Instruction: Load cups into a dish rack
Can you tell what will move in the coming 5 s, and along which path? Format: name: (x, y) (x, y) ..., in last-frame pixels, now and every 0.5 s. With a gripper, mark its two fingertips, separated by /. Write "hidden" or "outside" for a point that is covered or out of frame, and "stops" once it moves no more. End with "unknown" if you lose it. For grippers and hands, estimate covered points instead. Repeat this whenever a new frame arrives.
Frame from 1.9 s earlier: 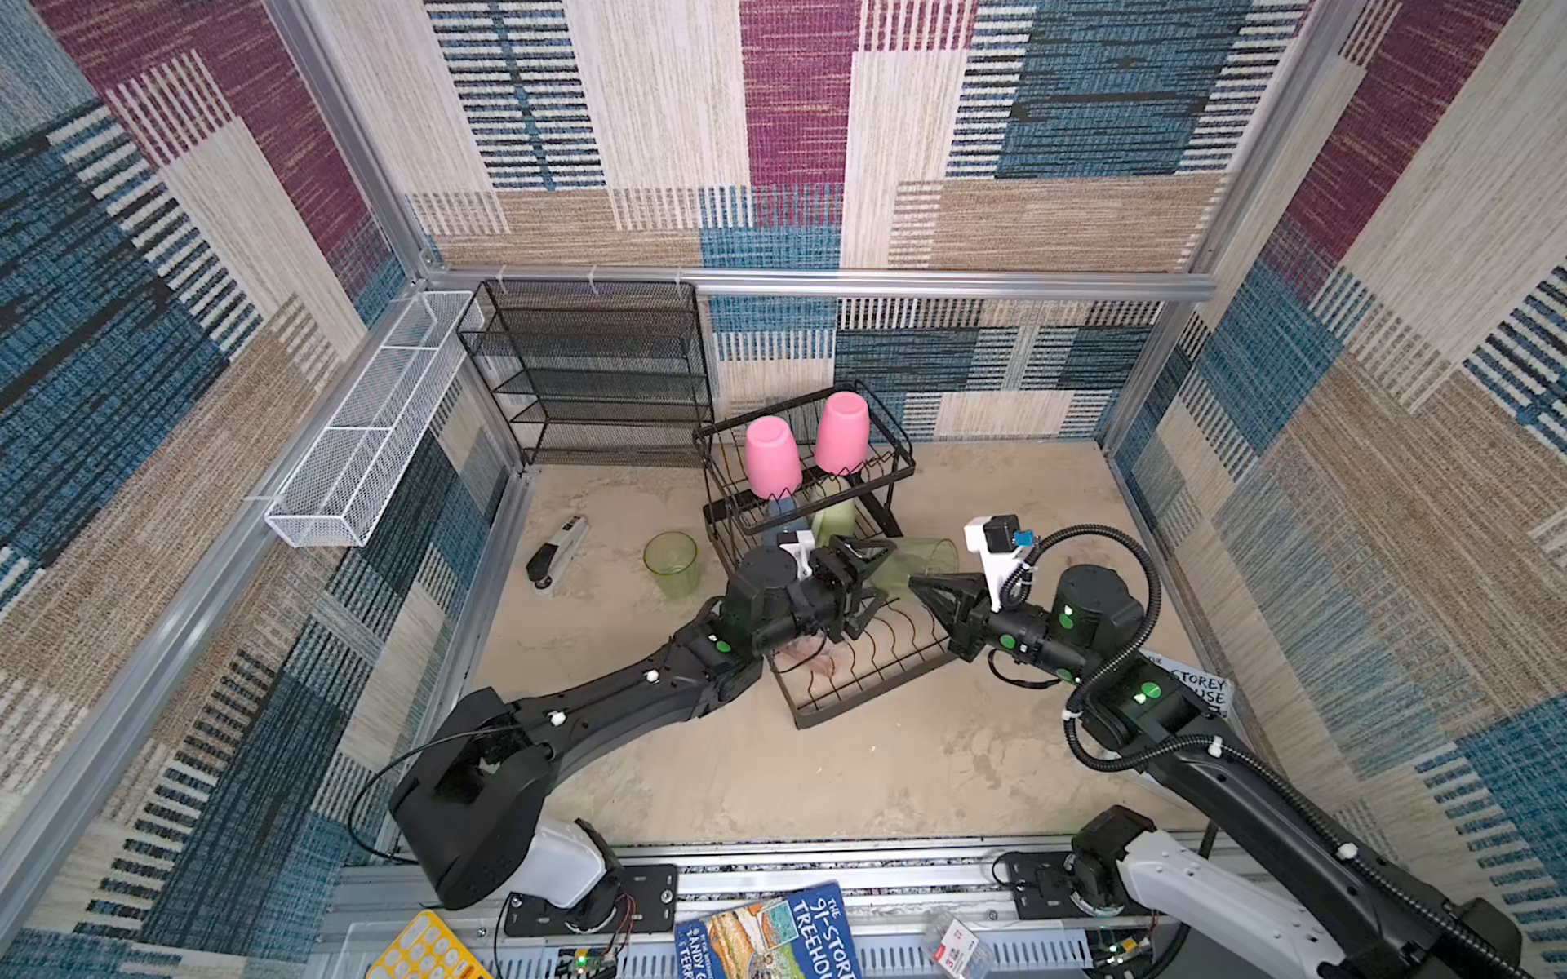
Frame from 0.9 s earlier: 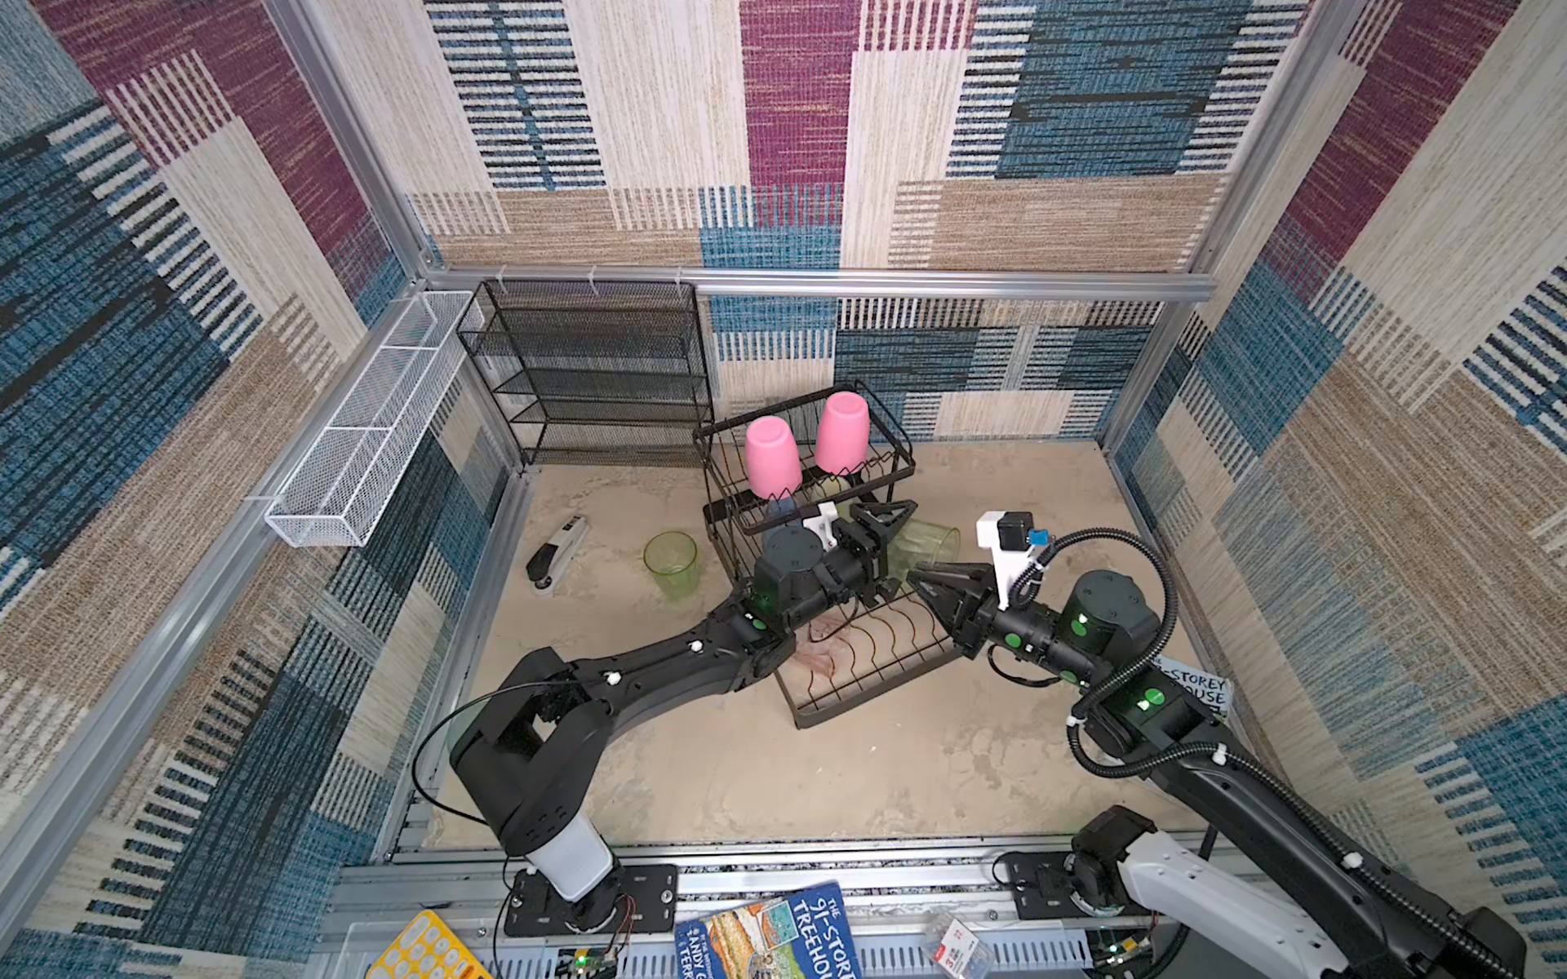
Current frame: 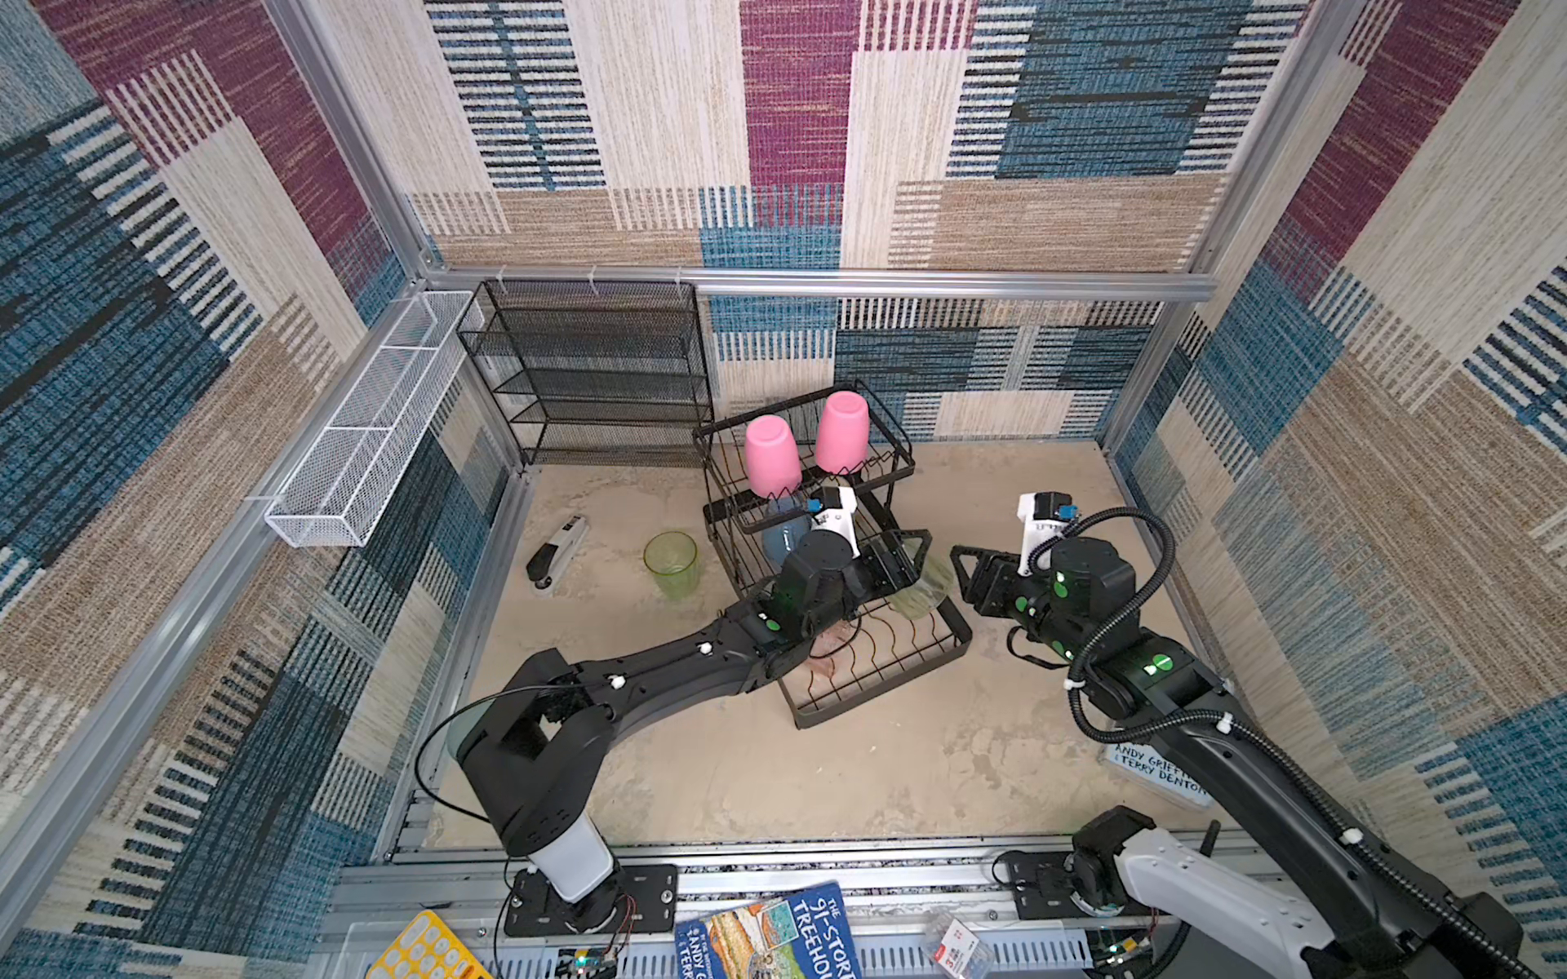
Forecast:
green translucent cup: (916, 587) (925, 609) hidden hidden (916, 622) (916, 622) (916, 622) hidden hidden hidden hidden
robot's left gripper: (892, 549)/(927, 534) (906, 573)/(953, 586) (896, 575)/(941, 590) (905, 581)/(950, 599) (900, 574)/(956, 600) (906, 553)/(964, 583) (808, 588)/(869, 603) (694, 648)/(750, 633) (701, 651)/(751, 630) stops
robot's right gripper: (953, 551)/(986, 556) (986, 531)/(1018, 541) (983, 539)/(1016, 547) (983, 539)/(1025, 547) (982, 532)/(1037, 541) (986, 529)/(1043, 538) (918, 575)/(956, 573) (830, 646)/(860, 646) (815, 644)/(842, 651) (805, 631)/(823, 638) (800, 620)/(807, 623)

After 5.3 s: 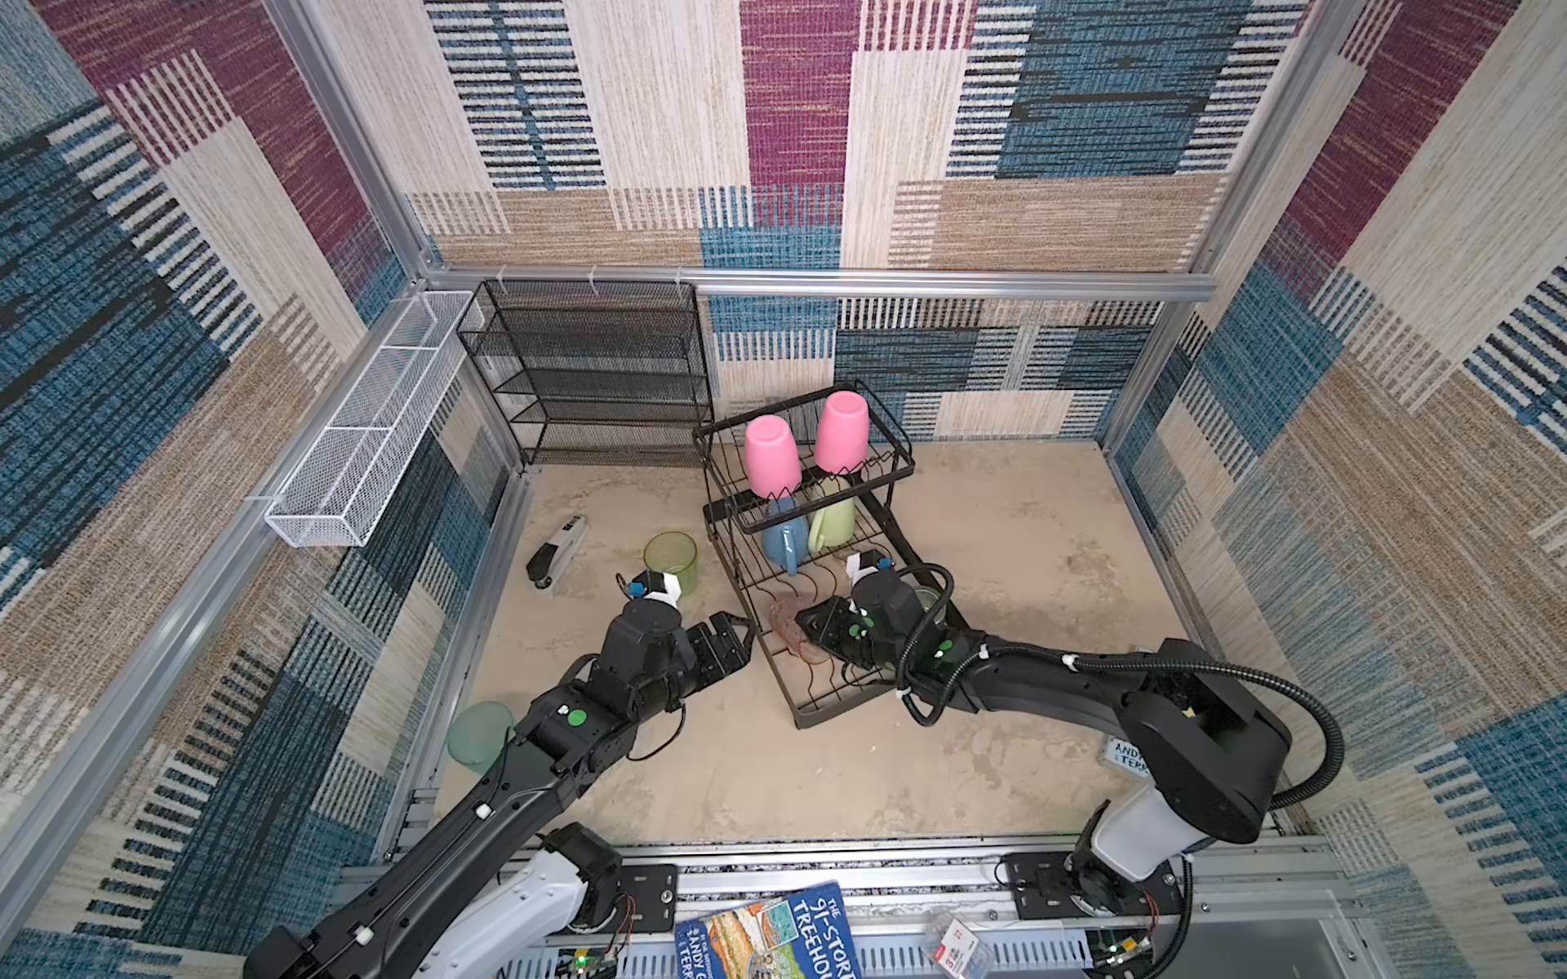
pink translucent cup: (798, 629) (798, 627) (798, 609) (828, 583) (817, 583) (809, 583) (805, 582) (809, 581) (824, 584) (839, 587) (859, 584)
robot's left gripper: (709, 650)/(753, 625) (708, 651)/(750, 626) (730, 659)/(764, 621) (771, 629)/(780, 573) (795, 594)/(791, 539) (799, 594)/(795, 542) (792, 592)/(789, 544) (794, 594)/(792, 550) (782, 580)/(800, 548) (832, 581)/(878, 593) (851, 565)/(897, 587)
robot's right gripper: (797, 616)/(805, 621) (798, 610)/(799, 612) (808, 599)/(811, 600) (822, 589)/(825, 589) (808, 587)/(810, 586) (779, 597)/(782, 596) (769, 594)/(771, 593) (769, 602)/(776, 599) (813, 605)/(843, 595) (930, 549)/(964, 560) (952, 551)/(986, 562)

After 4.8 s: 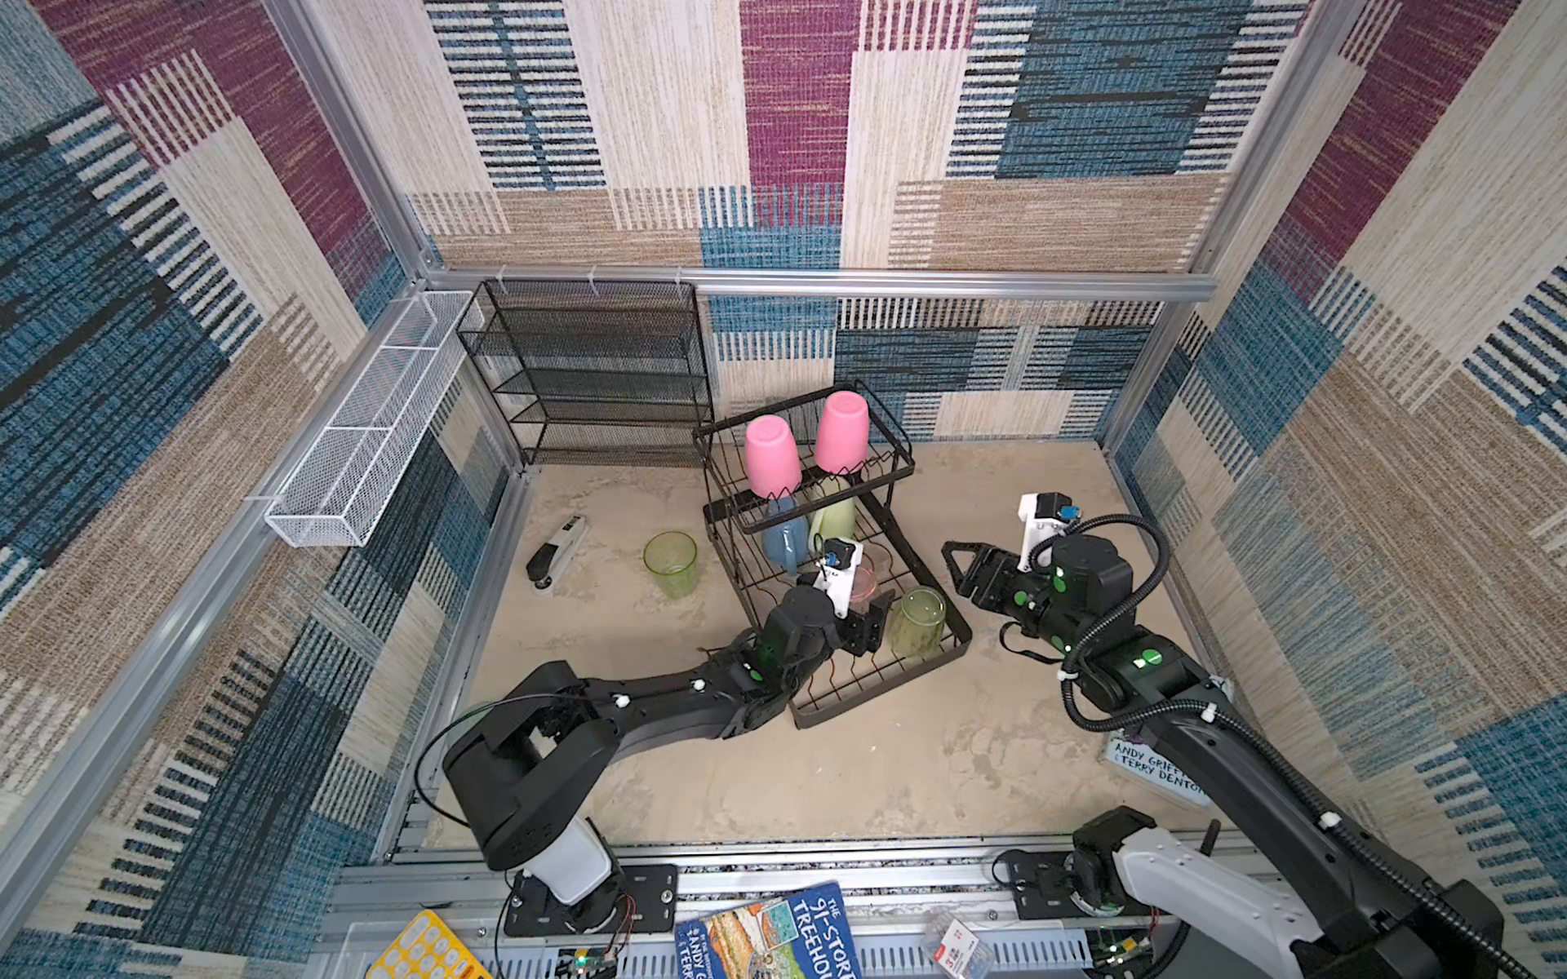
robot's left gripper: (844, 572)/(891, 592) (858, 560)/(903, 583) (846, 549)/(890, 567) (845, 542)/(889, 557) (842, 537)/(891, 551) (842, 540)/(895, 555) (850, 532)/(904, 550) (858, 524)/(913, 546) (872, 503)/(929, 529) (865, 484)/(926, 517) (705, 446)/(778, 459)
robot's right gripper: (945, 547)/(979, 558) (957, 554)/(991, 564) (953, 559)/(987, 568) (952, 563)/(987, 571) (953, 564)/(990, 571) (952, 563)/(992, 571) (952, 556)/(995, 562) (954, 557)/(999, 561) (959, 551)/(1004, 553) (970, 523)/(1016, 525) (957, 522)/(1004, 521)

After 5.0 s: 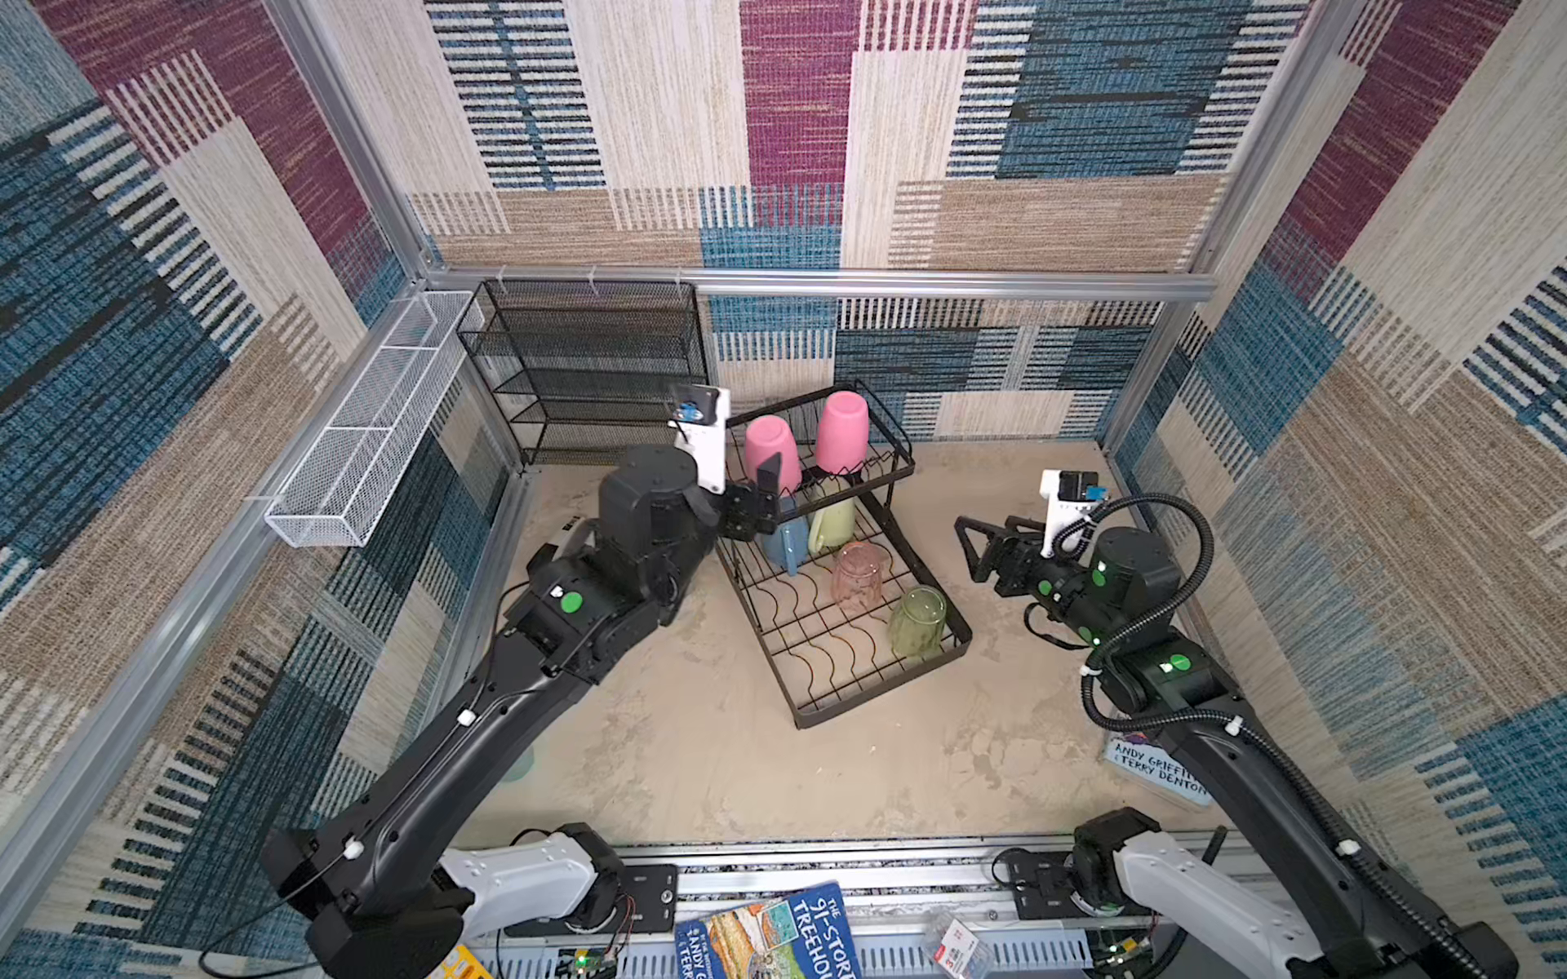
green translucent cup: hidden (673, 563) (673, 563) (673, 563) (671, 561) (704, 594) (790, 582) (878, 508) (943, 456) (983, 447) (1006, 464)
robot's left gripper: (705, 446)/(778, 459) (598, 527)/(640, 508) (625, 560)/(652, 545) (641, 578)/(661, 569) (646, 574)/(650, 572) (674, 606)/(679, 604) (766, 596)/(769, 594) (857, 505)/(860, 503) (935, 443)/(937, 442) (963, 457)/(966, 455) (987, 475)/(990, 473)
robot's right gripper: (957, 522)/(1004, 521) (891, 547)/(940, 532) (885, 558)/(933, 541) (885, 561)/(932, 545) (886, 561)/(933, 546) (877, 564)/(922, 552) (913, 526)/(956, 532) (994, 456)/(1008, 487) (1020, 433)/(1010, 477) (1025, 423)/(1010, 468) (1033, 426)/(1017, 470)

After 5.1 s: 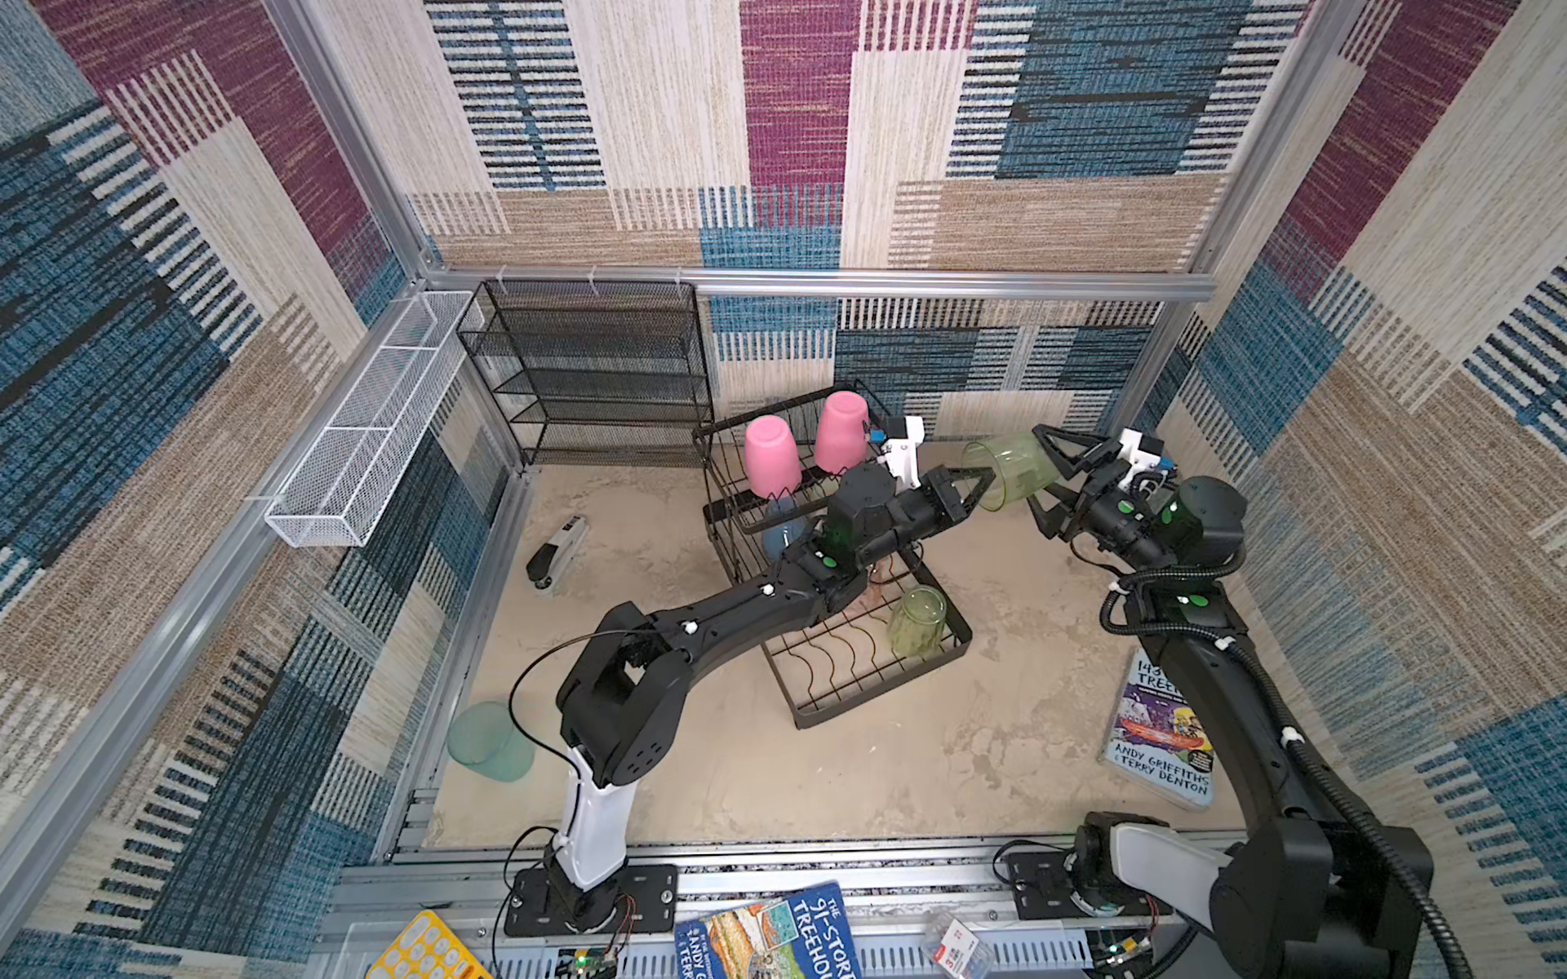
green translucent cup: (1011, 467) (1026, 465) (1036, 470) (1030, 479) (990, 500) (929, 547) (861, 583) (803, 597) (783, 595) stops
robot's left gripper: (990, 473)/(993, 472) (1008, 473)/(1010, 472) (1018, 476)/(1021, 474) (998, 487)/(1013, 479) (912, 509)/(936, 501) (776, 534)/(813, 526) (654, 568)/(697, 549) (632, 586)/(676, 566) (617, 594)/(663, 573) (612, 595)/(657, 574) (606, 604)/(652, 583)
robot's right gripper: (1037, 429)/(1020, 473) (1050, 427)/(1031, 470) (1050, 431)/(1037, 469) (1066, 427)/(1065, 460) (1002, 457)/(1026, 472) (900, 543)/(939, 539) (821, 592)/(865, 576) (774, 600)/(817, 579) (758, 600)/(800, 577) (764, 584)/(806, 566) (758, 584)/(813, 559)

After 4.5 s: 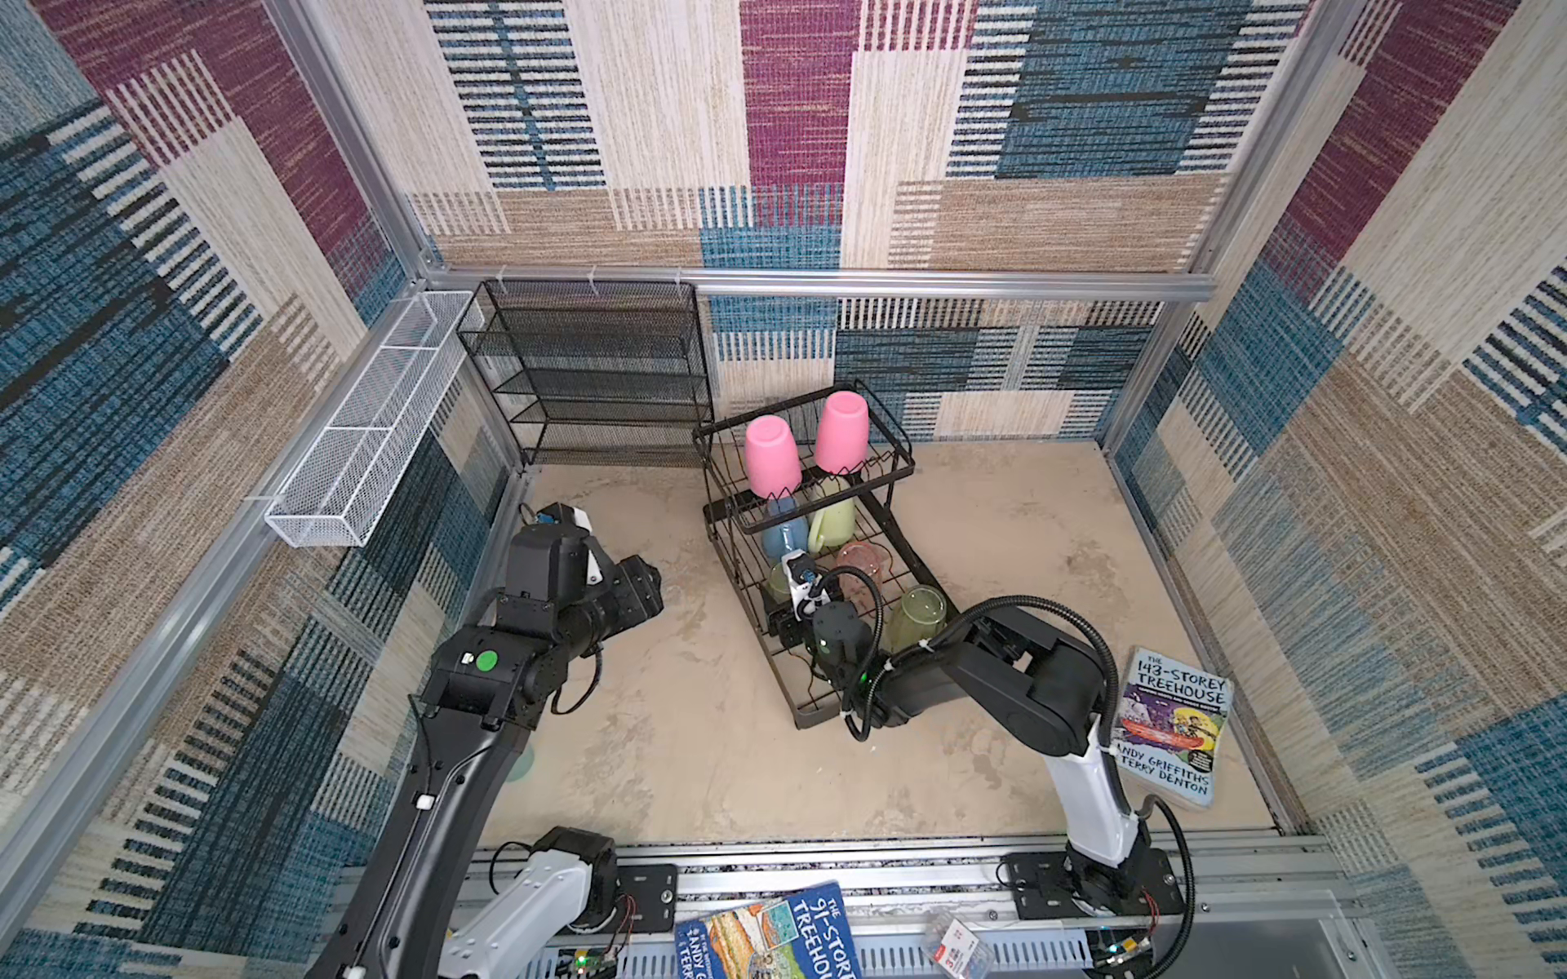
teal translucent cup: (490, 739) (490, 739) (490, 739) (490, 739) (490, 739) (490, 739) (490, 739) (490, 739) (498, 729) (576, 672) (673, 609)
robot's left gripper: (612, 595)/(657, 574) (606, 604)/(652, 583) (598, 623)/(644, 602) (555, 666)/(602, 645) (514, 693)/(554, 667) (503, 702)/(534, 674) (504, 704)/(530, 680) (503, 711)/(520, 696) (506, 705)/(510, 702) (591, 652)/(594, 650) (706, 585)/(709, 584)
robot's right gripper: (764, 584)/(806, 566) (758, 584)/(813, 559) (759, 582)/(816, 553) (766, 594)/(824, 558) (767, 640)/(819, 595) (783, 655)/(832, 609) (784, 654)/(834, 609) (787, 654)/(837, 611) (795, 648)/(846, 606) (818, 614)/(872, 583) (879, 516)/(922, 524)

